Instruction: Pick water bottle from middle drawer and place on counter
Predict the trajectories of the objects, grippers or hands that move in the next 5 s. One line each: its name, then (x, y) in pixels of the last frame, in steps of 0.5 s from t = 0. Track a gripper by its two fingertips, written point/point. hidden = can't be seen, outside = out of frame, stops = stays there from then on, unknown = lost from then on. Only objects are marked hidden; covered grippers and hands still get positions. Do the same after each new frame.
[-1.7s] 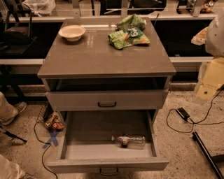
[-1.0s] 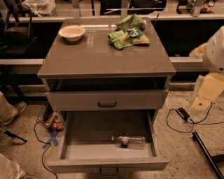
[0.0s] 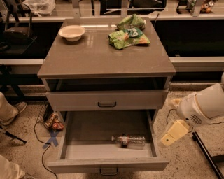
robot gripper with yellow fingers: (162, 145)/(170, 103) (149, 148)/(159, 108) (139, 147)/(149, 111) (132, 145)/(142, 114) (132, 147)/(142, 116) (133, 149)/(141, 117) (132, 149)/(138, 118) (130, 150)/(134, 119) (130, 148)/(133, 123) (129, 145)/(131, 128) (129, 143)/(131, 131)

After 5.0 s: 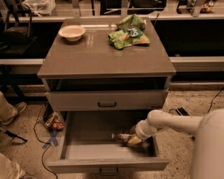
clear plastic water bottle: (129, 138) (136, 139) (139, 139) (142, 132) (145, 119) (145, 117) (146, 103) (145, 82) (141, 58) (136, 55) (131, 52)
robot gripper with yellow fingers: (129, 143)/(131, 131) (139, 145)/(138, 132) (142, 146)/(141, 132) (145, 139)/(145, 124) (149, 127)/(148, 110) (149, 125)/(148, 108) (150, 112)/(150, 95) (150, 91)/(150, 74) (147, 66)/(148, 50) (140, 63)/(142, 47) (133, 60)/(136, 45)

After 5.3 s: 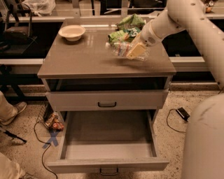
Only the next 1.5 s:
robot gripper with yellow fingers: (128, 58)/(132, 43) (127, 59)/(133, 41) (127, 61)/(134, 38) (127, 62)/(135, 36)

